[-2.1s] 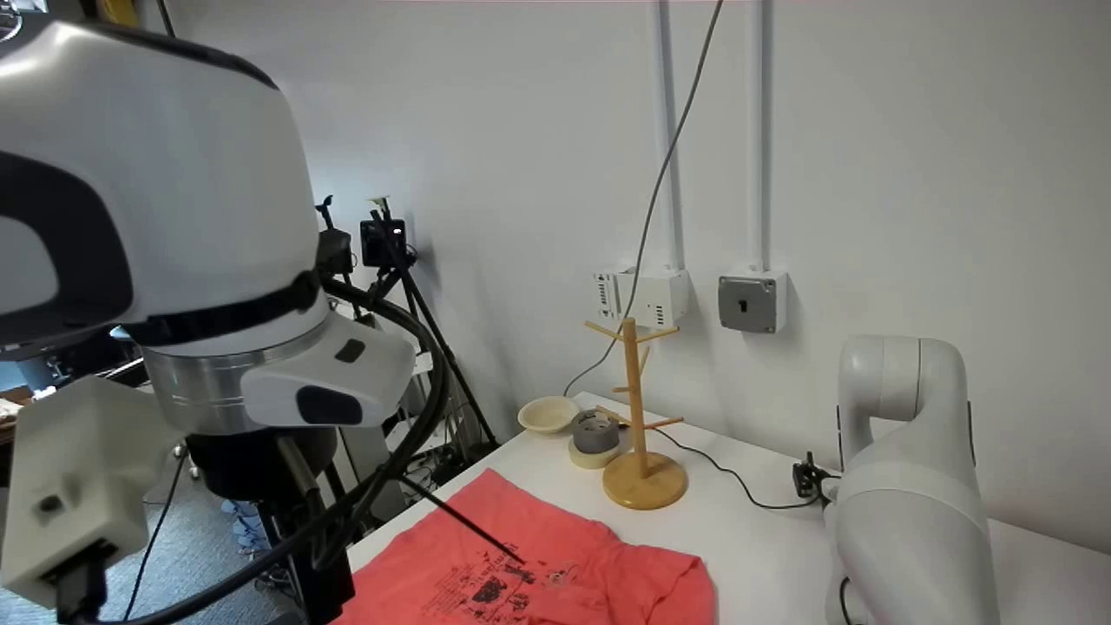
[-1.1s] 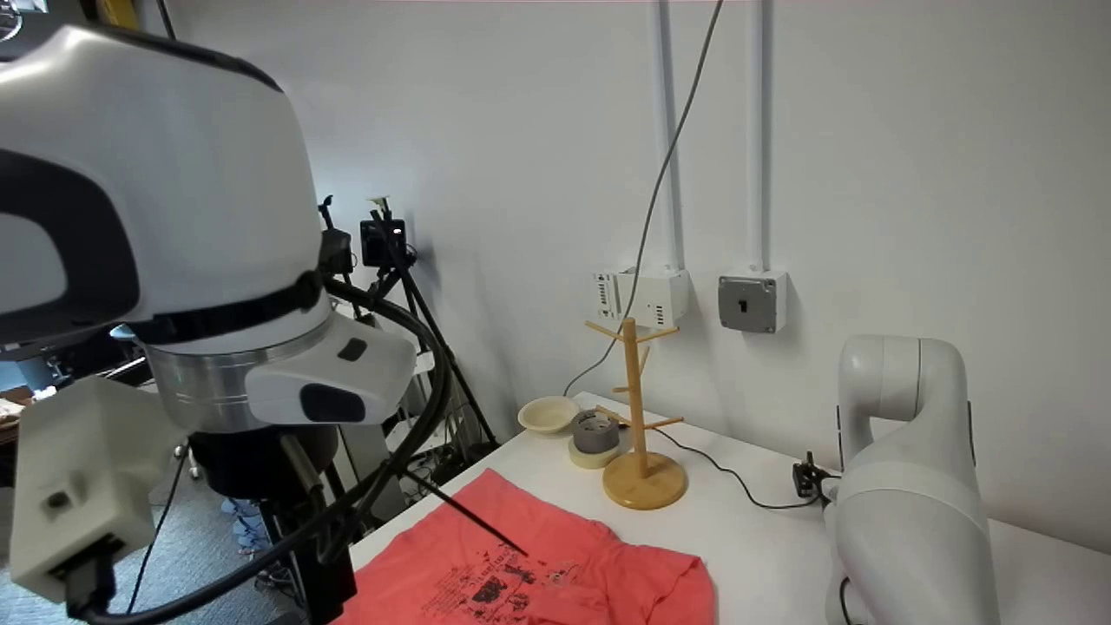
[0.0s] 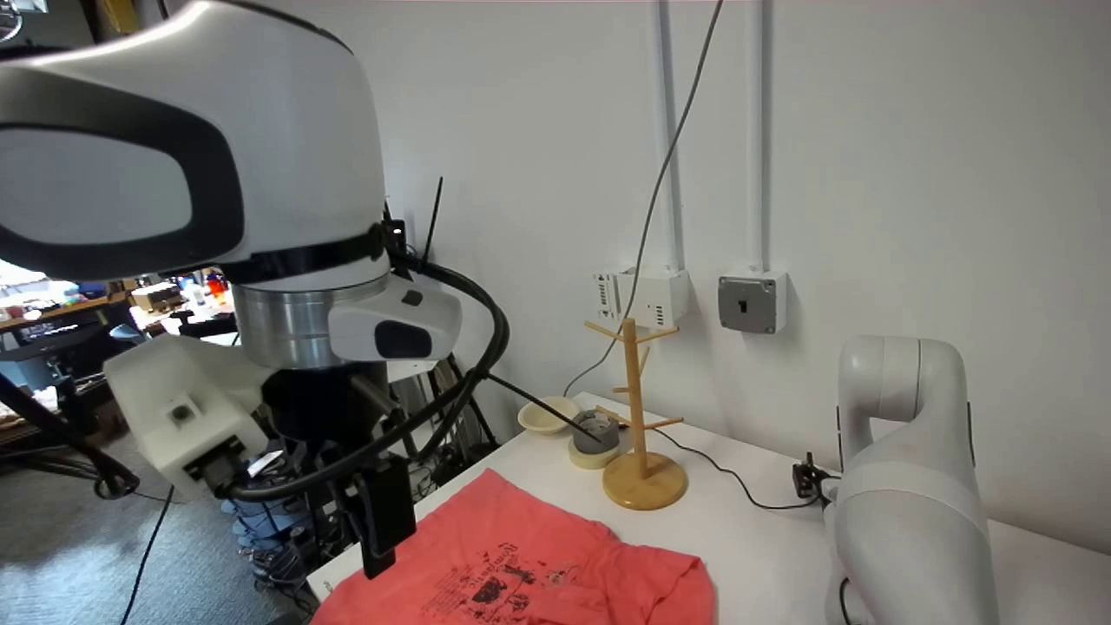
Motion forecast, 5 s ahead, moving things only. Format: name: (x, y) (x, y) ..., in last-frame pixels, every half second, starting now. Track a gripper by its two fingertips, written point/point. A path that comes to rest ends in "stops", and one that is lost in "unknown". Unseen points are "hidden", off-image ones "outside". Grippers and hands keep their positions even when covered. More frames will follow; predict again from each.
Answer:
gripper: (379, 569)/(326, 508) (365, 544)/(309, 508) (370, 487)/(316, 463) (370, 492)/(316, 468) (365, 489)/(314, 474) (395, 458)/(347, 451) (397, 457)/(349, 449) (423, 469)/(376, 462) (479, 464)/(435, 459) stops

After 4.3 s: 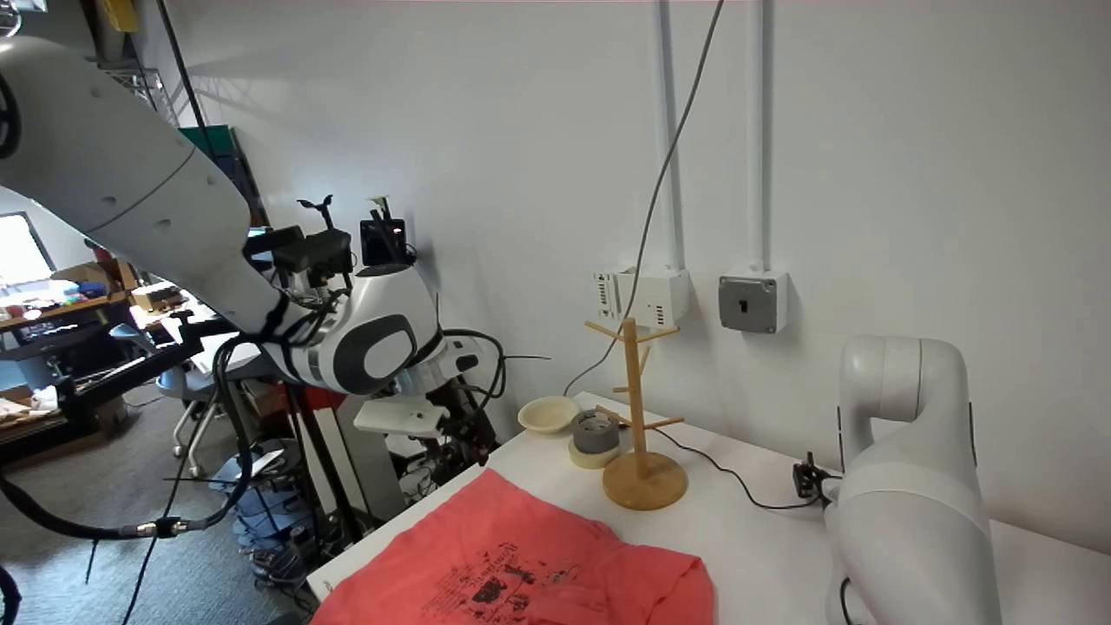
gripper: (483, 460)/(440, 455) (482, 464)/(438, 461) (489, 456)/(448, 457) (490, 458)/(448, 460) (488, 468)/(447, 469) (494, 463)/(455, 464) (495, 475)/(457, 475) (497, 480)/(461, 480) (494, 477)/(476, 477) (492, 477)/(491, 477) (498, 472)/(497, 471)

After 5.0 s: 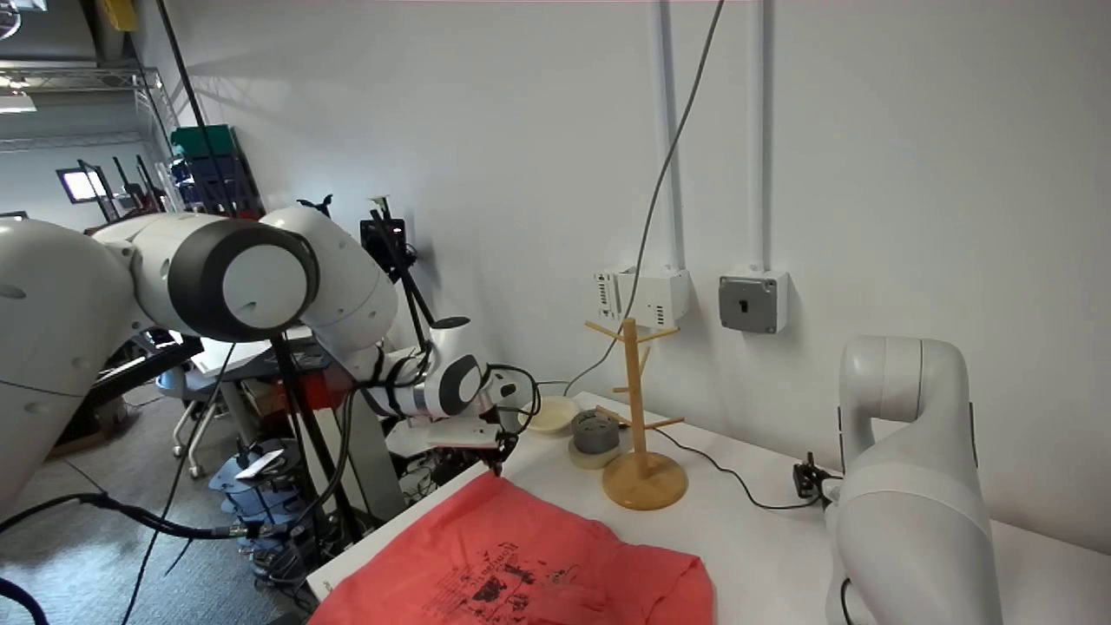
red printed T-shirt: (516, 573) (517, 573) (535, 578) (554, 583) (562, 585) (570, 585) stops
gripper: (498, 472)/(497, 471) (515, 473)/(514, 473) (537, 490)/(535, 490) (578, 509)/(576, 509) (598, 519)/(596, 519) (619, 521)/(618, 522) (646, 522)/(644, 523) (665, 533)/(660, 534) (662, 510)/(637, 514) (612, 490)/(574, 489) (544, 484)/(505, 477)

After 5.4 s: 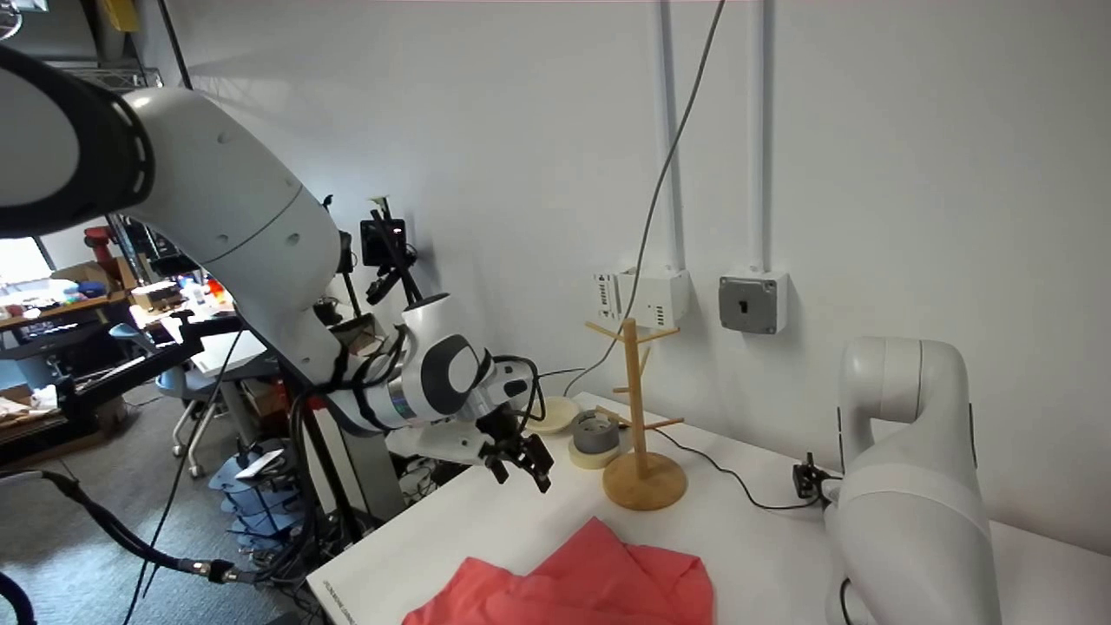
gripper: (545, 486)/(506, 479) (545, 486)/(506, 479) (545, 486)/(506, 479) (538, 500)/(504, 487) (510, 510)/(490, 486) (506, 462)/(498, 439) (511, 461)/(503, 438) (514, 465)/(506, 442) (524, 503)/(519, 474) (508, 551)/(510, 516) (474, 570)/(480, 534)

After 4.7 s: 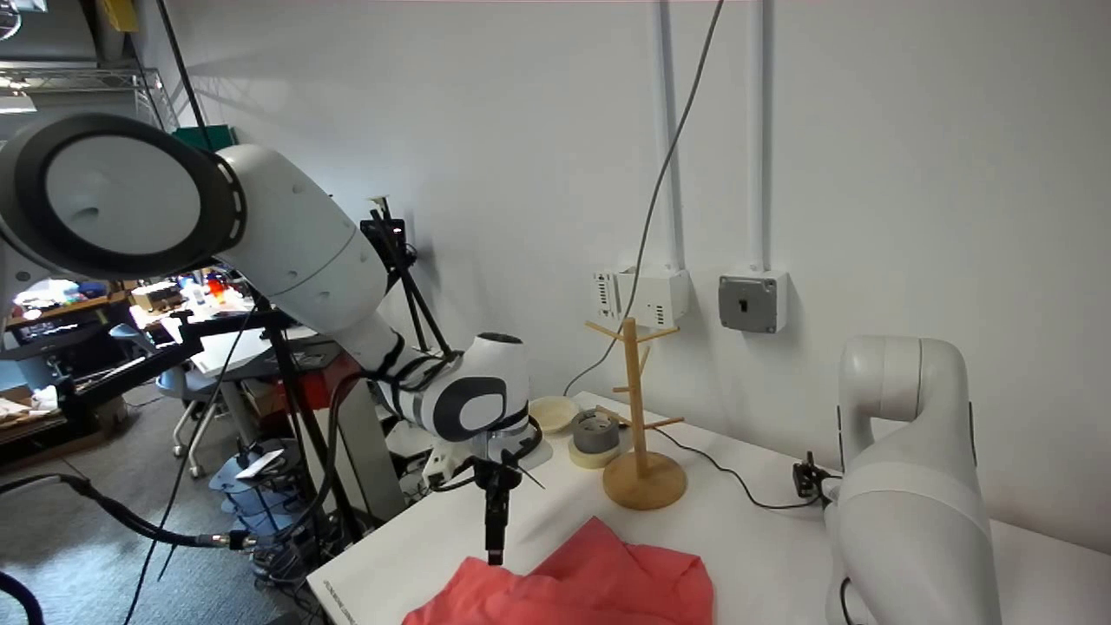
gripper: (497, 562)/(500, 526) (470, 569)/(475, 533) (470, 569)/(476, 533) (476, 576)/(483, 537) (462, 598)/(471, 564) (468, 584)/(471, 574) (481, 591)/(482, 589) (507, 605)/(508, 603) outside outside outside/(493, 623)

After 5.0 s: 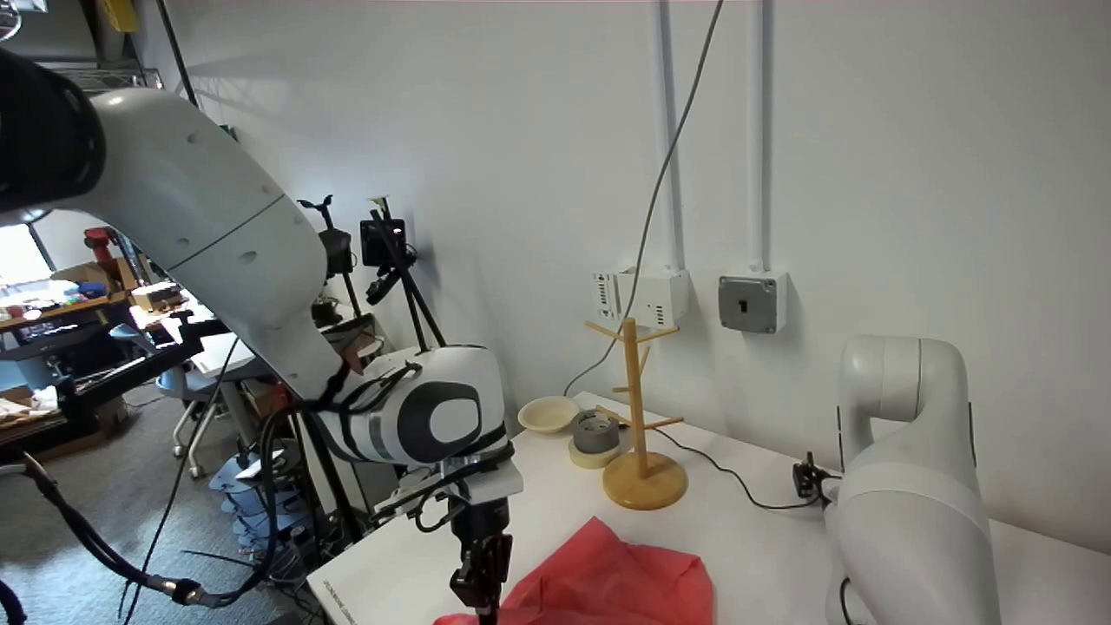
gripper: outside/(493, 623) (491, 623)/(493, 620) (491, 622)/(493, 620) (491, 623)/(493, 620) outside/(498, 608) outside/(502, 594) outside/(503, 591) (471, 622)/(503, 583) (473, 619)/(505, 579) (490, 602)/(517, 559) (496, 598)/(521, 554)

